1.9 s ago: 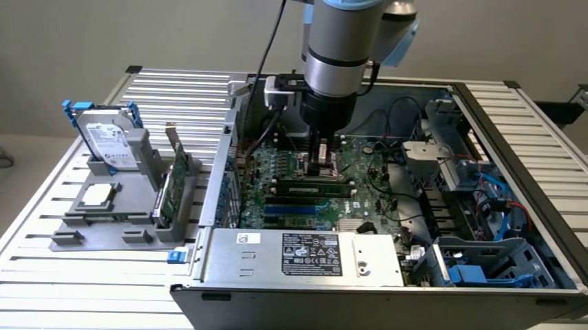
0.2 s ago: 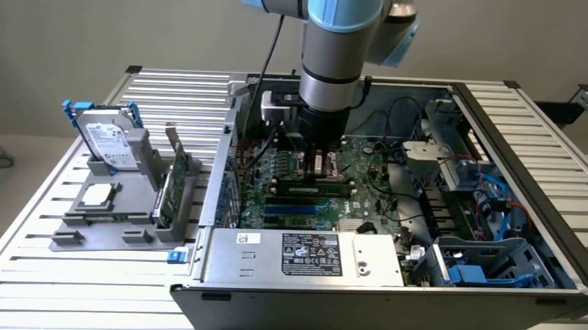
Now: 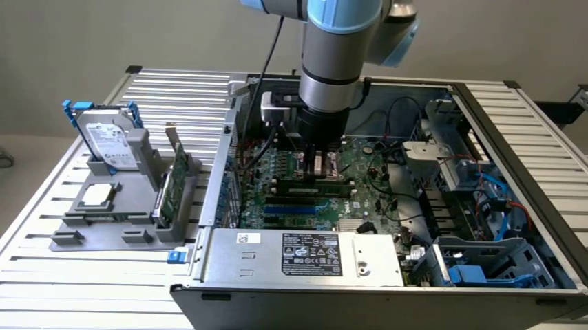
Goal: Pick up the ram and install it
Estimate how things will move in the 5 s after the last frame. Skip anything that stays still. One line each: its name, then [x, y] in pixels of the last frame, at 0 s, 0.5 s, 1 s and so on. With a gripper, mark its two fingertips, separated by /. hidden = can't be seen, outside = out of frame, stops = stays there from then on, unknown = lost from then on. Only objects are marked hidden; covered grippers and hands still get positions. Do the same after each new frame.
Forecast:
gripper: [308, 182]/[308, 182] [308, 183]/[308, 183] [308, 181]/[308, 182] [310, 175]/[310, 175] [316, 175]/[316, 175] [321, 176]/[321, 176] stops

